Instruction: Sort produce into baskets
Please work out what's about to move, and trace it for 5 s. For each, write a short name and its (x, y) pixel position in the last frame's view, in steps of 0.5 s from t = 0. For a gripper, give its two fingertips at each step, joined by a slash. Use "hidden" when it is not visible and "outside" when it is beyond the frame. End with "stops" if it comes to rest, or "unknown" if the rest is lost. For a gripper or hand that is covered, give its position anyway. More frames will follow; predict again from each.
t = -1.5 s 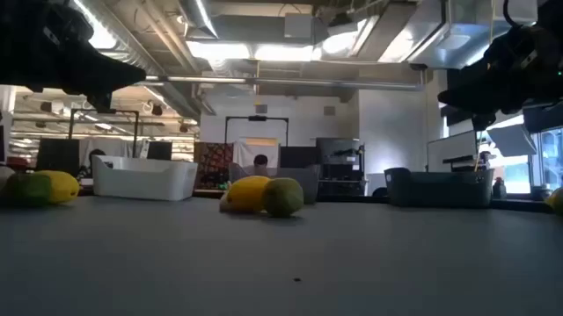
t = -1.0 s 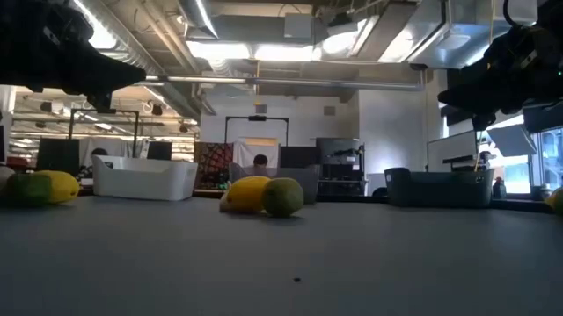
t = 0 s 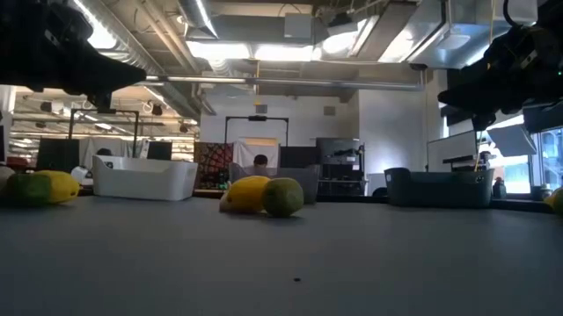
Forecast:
white garlic bulb: (231, 201) (231, 201) (231, 201) (231, 201) (231, 201) (231, 201) (231, 201) (231, 201) (231, 201) (232, 201) (236, 187)
robot's left gripper: (144, 75)/(144, 75) (146, 50)/(146, 50) (158, 60)/(158, 60) (193, 67)/(193, 67) (221, 93)/(221, 93) (224, 124)/(229, 114) (235, 158)/(237, 156) (231, 179)/(234, 179) (231, 181)/(234, 181) (233, 190)/(236, 191) (234, 190)/(234, 190)
robot's right gripper: (439, 102)/(439, 103) (437, 97)/(436, 98) (434, 83)/(433, 83) (433, 82)/(433, 82) (440, 49)/(439, 50) (436, 55)/(435, 56) (412, 67)/(411, 68) (394, 73)/(393, 74) stops

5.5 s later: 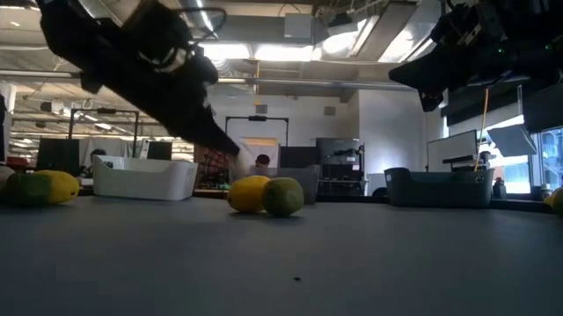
white garlic bulb: (241, 162) (218, 149) (195, 135) (175, 141) (162, 158) hidden hidden hidden hidden hidden hidden
robot's left gripper: (238, 150)/(238, 150) (212, 111)/(212, 111) (191, 119)/(191, 119) (174, 128)/(174, 129) (163, 145)/(164, 145) (154, 168)/(154, 168) (149, 173)/(151, 174) (157, 168)/(164, 169) (193, 129)/(202, 126) (224, 103)/(228, 91) (240, 112)/(242, 99)
robot's right gripper: (390, 74)/(390, 75) (388, 89)/(387, 90) (386, 104)/(385, 104) stops

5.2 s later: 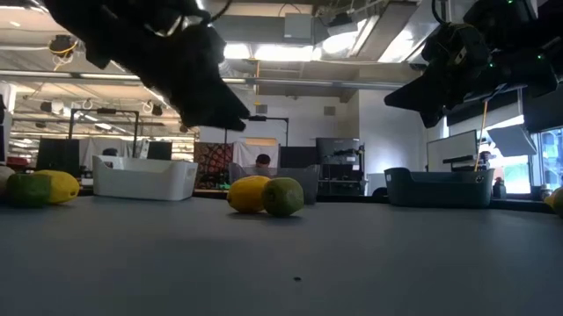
yellow lemon: (252, 194) (251, 194) (251, 195) (251, 194) (251, 193) (255, 189) (255, 131) (261, 116) (267, 128) (265, 161) (261, 177)
robot's left gripper: (247, 130)/(250, 119) (257, 174)/(262, 169) (256, 191)/(261, 189) (256, 192)/(262, 188) (246, 204)/(253, 200) (250, 200)/(253, 199) (252, 134)/(257, 130) (256, 117)/(264, 113) (260, 133)/(269, 132) (254, 166)/(264, 167) (254, 180)/(263, 180)

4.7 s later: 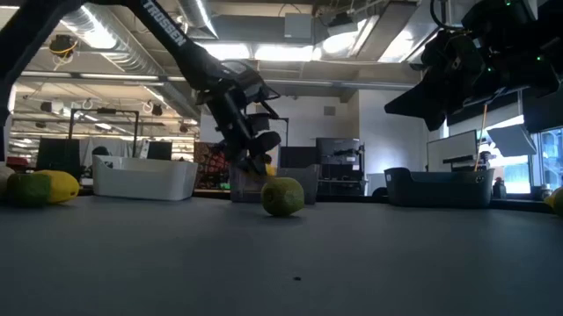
yellow lemon: (262, 174) (261, 179) (260, 184) stops
yellow lemon: (560, 202) (560, 202) (560, 202) (560, 202) (560, 202) (560, 202) (560, 202) (560, 202) (561, 201) (559, 200) (509, 181)
robot's left gripper: (254, 176)/(263, 177) (253, 179)/(263, 180) (251, 176)/(265, 178) (265, 108)/(276, 106) (243, 76)/(248, 66) (241, 102)/(246, 89) stops
robot's right gripper: (386, 108)/(386, 109) (386, 110)/(386, 111) (387, 110)/(386, 111) (386, 109)/(386, 110) (396, 91)/(396, 92) (448, 105)/(448, 106) (516, 151)/(516, 150) outside/(549, 169) outside outside (524, 180)/(516, 178)

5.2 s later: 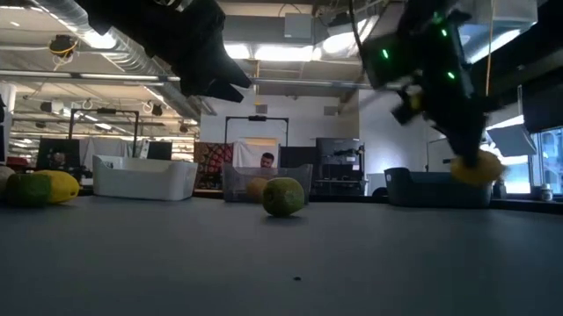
yellow lemon: (477, 168) (366, 113) (308, 48) (284, 25) (285, 29) (281, 51) (278, 75) (262, 109) (252, 134) (244, 164) (242, 176)
robot's left gripper: (243, 99)/(250, 87) (247, 99)/(255, 83) (282, 67)/(288, 44) (294, 42)/(299, 12) (294, 40)/(297, 23) (291, 59)/(294, 45) (284, 84)/(290, 75) (264, 116)/(272, 112) (254, 145)/(263, 144) (243, 168)/(253, 168) (241, 169)/(255, 169)
robot's right gripper: (468, 164)/(464, 162) (359, 103)/(358, 104) (309, 37)/(308, 43) (287, 11)/(287, 19) (284, 11)/(284, 20) outside/(302, 12) (375, 57)/(368, 72) (400, 165)/(397, 163) (398, 170)/(397, 168) stops

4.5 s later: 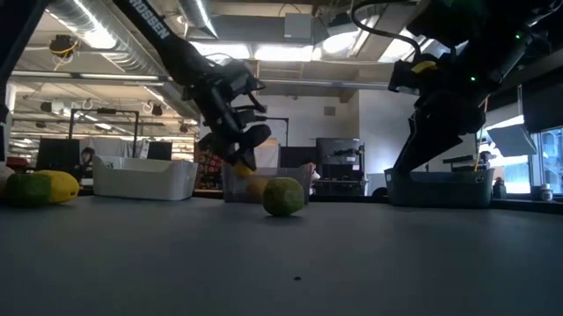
yellow lemon: (259, 188) (261, 188) (263, 189) (265, 189) (267, 189) stops
yellow lemon: (244, 164) (242, 176) (240, 187) (239, 190) stops
green lime: (283, 197) (283, 197) (283, 197) (283, 197) (283, 197) (283, 197) (283, 197) (273, 197) (275, 179) (290, 115) (313, 72)
robot's left gripper: (243, 168)/(253, 168) (241, 169)/(255, 169) (245, 150)/(260, 149) (277, 97)/(288, 88) (288, 104)/(301, 89) (283, 158)/(300, 152) (274, 179)/(291, 177) (268, 209)/(281, 210) (274, 193)/(279, 195) (293, 127)/(296, 121) (323, 85)/(328, 73)
robot's right gripper: (398, 170)/(397, 168) (398, 170)/(397, 168) (398, 170)/(397, 168) (398, 170)/(397, 168) (398, 170)/(397, 168) (398, 171)/(398, 168) (398, 170)/(398, 168) (398, 170)/(397, 168) (395, 168)/(394, 165) (352, 105)/(347, 114) (334, 44)/(325, 66)

